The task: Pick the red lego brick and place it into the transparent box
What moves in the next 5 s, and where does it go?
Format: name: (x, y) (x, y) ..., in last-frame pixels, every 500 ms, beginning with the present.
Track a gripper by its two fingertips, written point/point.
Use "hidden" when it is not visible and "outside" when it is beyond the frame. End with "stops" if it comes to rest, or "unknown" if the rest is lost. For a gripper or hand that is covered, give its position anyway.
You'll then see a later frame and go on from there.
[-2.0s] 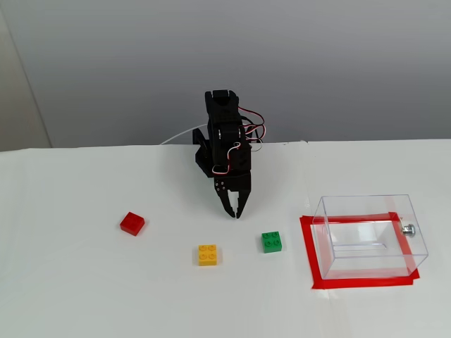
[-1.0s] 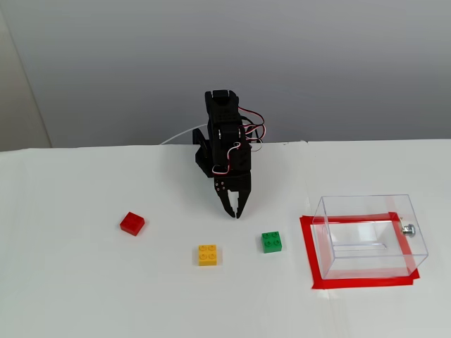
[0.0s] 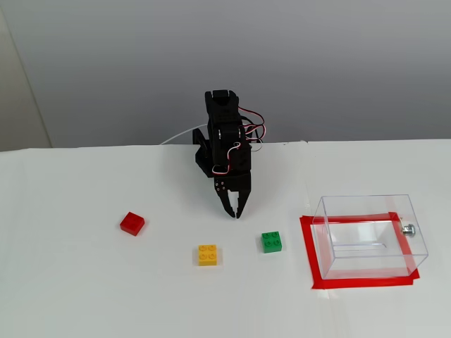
gripper: (235, 221)/(235, 221) (235, 221)/(235, 221) (237, 223)/(237, 223) (241, 215)/(241, 215) (209, 219)/(209, 219) (170, 211)/(170, 211) (143, 215)/(143, 215) (145, 217)/(144, 217) (143, 218)/(127, 208) (140, 225)/(124, 215) (143, 227)/(127, 217)

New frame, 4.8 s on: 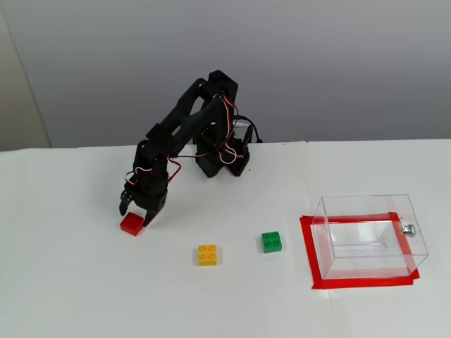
red lego brick: (132, 224) (132, 224) (132, 224) (137, 226) (150, 226) (163, 226) (190, 223) (239, 216) (296, 210) (345, 204) (374, 204)
gripper: (142, 227)/(126, 217) (142, 230)/(126, 220) (144, 230)/(128, 220) (144, 230)/(133, 224) (142, 231)/(131, 224) (159, 233)/(147, 226) (192, 239)/(176, 235) (247, 224)/(230, 225) (302, 215)/(287, 221) (347, 203)/(337, 213) (375, 198)/(368, 209)

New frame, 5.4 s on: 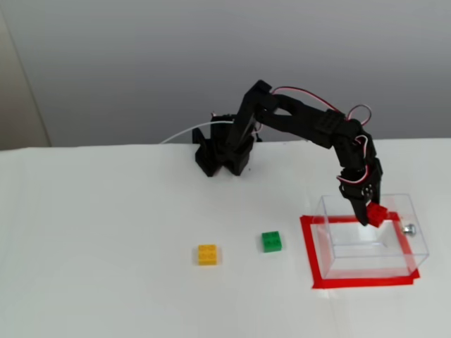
red lego brick: (376, 214) (378, 216) (379, 220) (375, 230) (373, 236) stops
gripper: (371, 208)/(365, 218) (373, 210)/(367, 220) (375, 210)/(368, 220) (375, 209)/(360, 232) (375, 208)/(361, 232) (377, 202)/(376, 203) (341, 195)/(341, 195) (273, 185)/(273, 185) (240, 185)/(240, 185) (235, 209)/(235, 209) (233, 228)/(233, 228)

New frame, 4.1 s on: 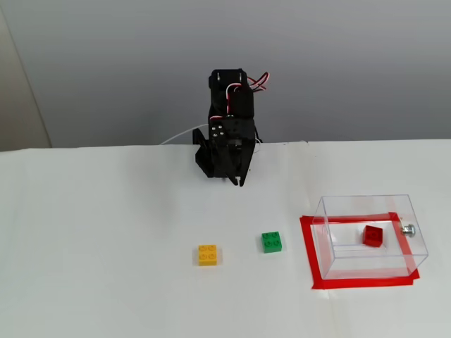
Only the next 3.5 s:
gripper: (237, 192)/(237, 192) (235, 216)/(235, 216) (233, 229)/(233, 229) (236, 223)/(236, 223) (232, 219)/(232, 219) stops

